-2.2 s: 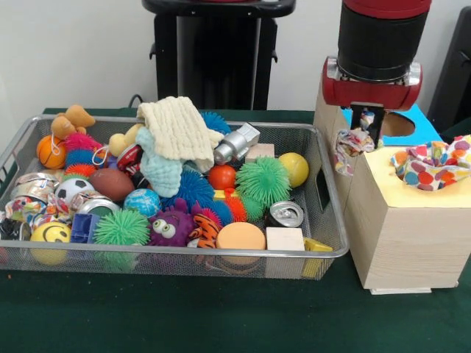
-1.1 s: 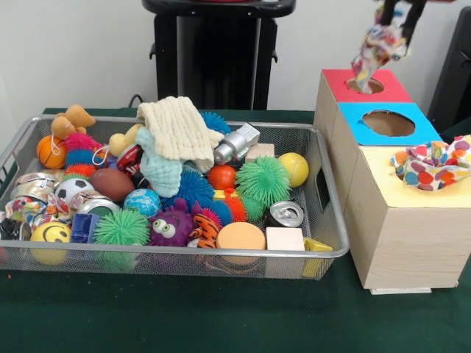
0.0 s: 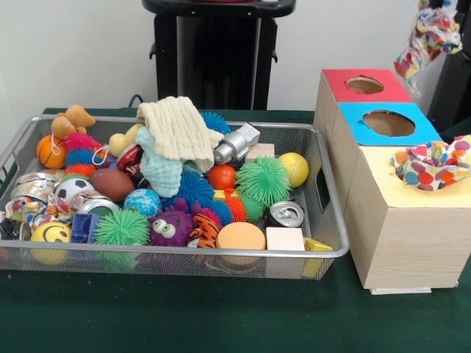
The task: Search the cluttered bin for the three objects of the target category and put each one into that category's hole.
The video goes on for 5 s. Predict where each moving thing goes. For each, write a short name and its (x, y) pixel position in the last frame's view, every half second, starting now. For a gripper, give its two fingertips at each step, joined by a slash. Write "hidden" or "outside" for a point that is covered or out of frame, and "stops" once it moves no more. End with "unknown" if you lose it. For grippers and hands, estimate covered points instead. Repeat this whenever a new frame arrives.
crumpled polka-dot paper: (428, 40) (421, 76) (418, 105) (426, 127) (433, 139) (434, 156) (422, 179) (427, 182) (442, 175) (447, 171) (442, 166)
gripper: (433, 49)/(432, 49) (426, 87)/(425, 87) (418, 116)/(418, 116) (429, 137)/(428, 137) (436, 143)/(435, 143) (437, 158)/(437, 158) (423, 193)/(422, 193) (428, 194)/(427, 194) (443, 188)/(442, 188) (449, 181)/(448, 182) (442, 174)/(441, 174)

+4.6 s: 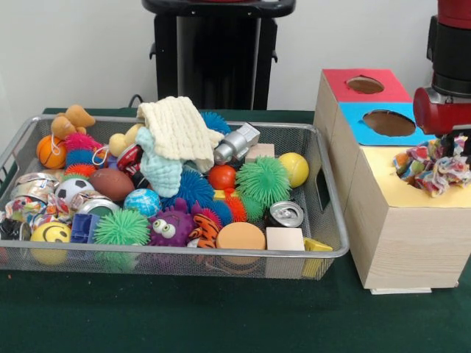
crumpled polka-dot paper: (447, 170) (440, 164) (430, 165) (422, 173) hidden hidden hidden hidden hidden hidden hidden
crumpled polka-dot paper: (433, 162) (432, 162) (432, 162) (430, 167) (430, 178) hidden hidden hidden hidden hidden hidden
gripper: (449, 181)/(448, 181) (441, 172)/(440, 172) (430, 171)/(429, 171) (421, 186)/(420, 186) (401, 206)/(401, 206) (404, 228)/(403, 228) (411, 232)/(410, 232) stops

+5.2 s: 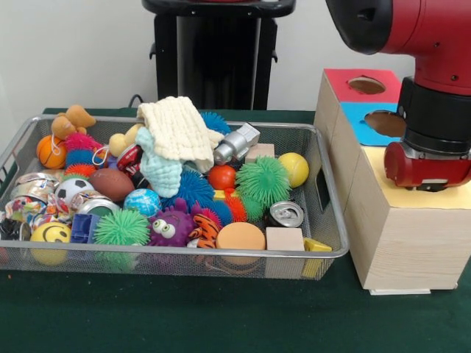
gripper: (413, 230)/(408, 230) (409, 229)/(402, 229) (403, 225)/(396, 226) (402, 205)/(392, 206) (414, 151)/(397, 152) (421, 114)/(391, 115) (401, 103)/(368, 104) (278, 121)/(245, 120) (185, 145)/(154, 144) (156, 162)/(127, 165) (157, 181)/(127, 186)

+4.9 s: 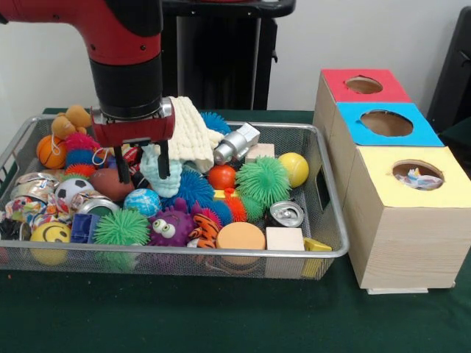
gripper: (157, 177)/(128, 182) (145, 197)/(115, 205) (101, 197)/(68, 210) (45, 179)/(10, 195) (31, 175)/outside (58, 185)/(26, 200) (74, 197)/(45, 212) (83, 213)/(56, 228) (64, 213)/(36, 228) (22, 201)/outside (18, 195)/outside

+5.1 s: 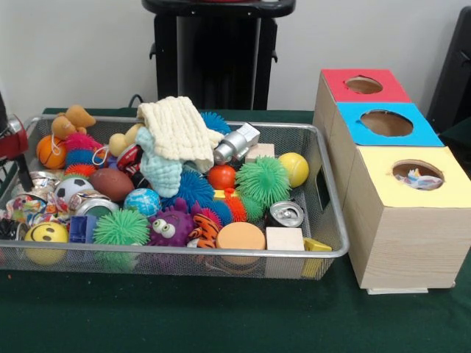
crumpled polka-dot paper: (38, 212) (38, 212) (39, 213) (37, 213) (35, 213) (35, 213) (34, 212) (36, 213) (36, 185) (30, 110) (43, 64)
gripper: (22, 194)/outside (60, 184)/(36, 199) (65, 199)/(40, 214) (60, 214)/(35, 229) (57, 219)/(32, 234) (57, 221)/(32, 235) (45, 227)/(43, 229) (49, 231)/(49, 231) (47, 200)/(47, 200) (17, 115)/(17, 115) (47, 60)/(47, 60)

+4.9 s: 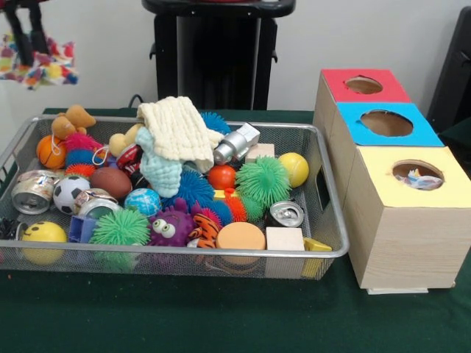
crumpled polka-dot paper: (417, 180) (417, 180) (417, 180) (417, 180) (418, 180) (427, 180) (421, 181) (421, 181) (421, 181) (421, 181) hidden
crumpled polka-dot paper: (33, 63) (131, 67) (196, 86) (232, 93) (287, 113) (330, 125) (350, 105) (362, 107) (358, 130) (360, 149) (403, 151)
gripper: (22, 69)/(22, 69) (143, 68)/(143, 68) (209, 85)/(209, 85) (245, 93)/(245, 93) (296, 115)/(296, 115) (347, 126)/(347, 126) (367, 105)/(367, 105) (385, 101)/(385, 101) (371, 131)/(371, 131) (368, 162)/(368, 162) (416, 162)/(416, 162)

